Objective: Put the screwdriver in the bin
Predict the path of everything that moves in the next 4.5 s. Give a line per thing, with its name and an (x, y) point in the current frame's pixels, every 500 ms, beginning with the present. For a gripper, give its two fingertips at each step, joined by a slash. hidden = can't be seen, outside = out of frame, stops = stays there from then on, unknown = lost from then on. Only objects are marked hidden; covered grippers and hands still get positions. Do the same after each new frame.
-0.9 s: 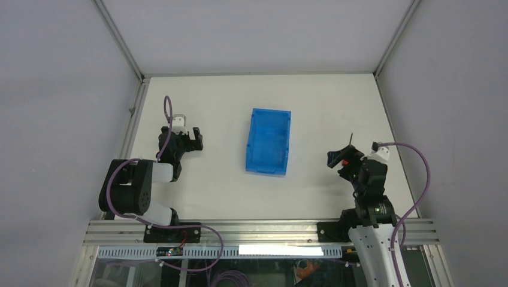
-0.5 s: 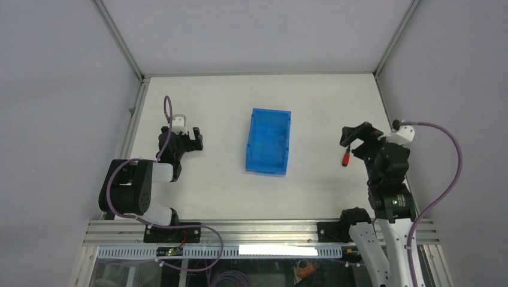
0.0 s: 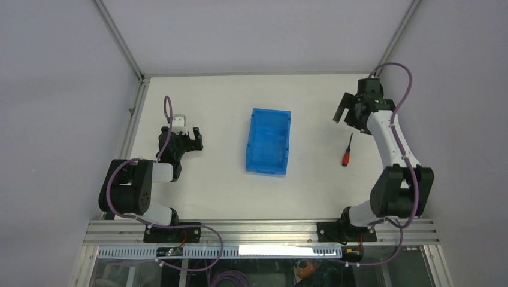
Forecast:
red-handled screwdriver: (348, 150) (348, 150) (346, 149) (347, 130) (297, 128) (268, 137) (265, 145) stops
robot's right gripper: (339, 121)/(361, 130) (337, 155)/(355, 162) (345, 157)/(346, 158) (347, 131)/(350, 132) (296, 138)/(299, 139) (262, 149)/(265, 149) (264, 153)/(269, 153) (260, 134)/(279, 132) (300, 143)/(325, 142) (310, 153)/(334, 156)

